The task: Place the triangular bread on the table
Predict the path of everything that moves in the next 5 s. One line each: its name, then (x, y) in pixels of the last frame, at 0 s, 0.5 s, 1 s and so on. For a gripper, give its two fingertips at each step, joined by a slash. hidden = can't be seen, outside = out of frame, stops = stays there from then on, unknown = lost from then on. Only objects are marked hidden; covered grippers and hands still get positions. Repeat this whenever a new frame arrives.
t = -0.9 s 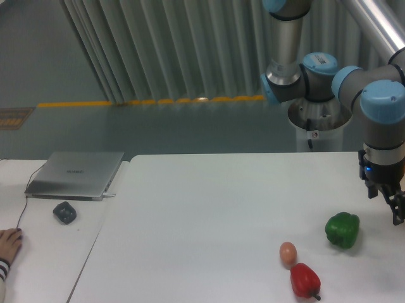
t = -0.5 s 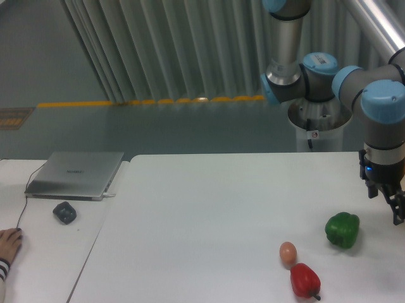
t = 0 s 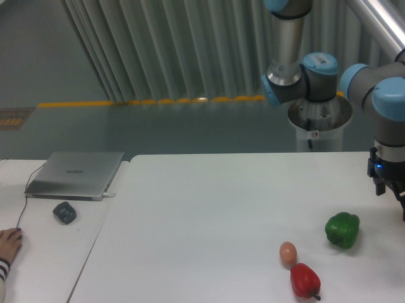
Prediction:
gripper: outside/(381, 195) outside/(400, 190) outside outside outside outside outside outside outside outside outside

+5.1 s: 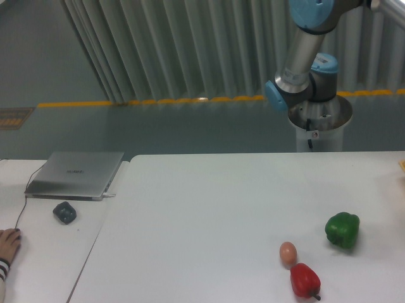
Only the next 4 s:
triangular bread: hidden hidden (404, 222) (396, 239) (382, 256) (375, 266) (363, 280) (365, 283) (366, 283)
gripper: outside outside outside (394, 251)/(382, 245) (385, 261)/(367, 251) (388, 263)/(364, 251) (397, 262)/(364, 246) outside/(376, 232) outside/(393, 213)

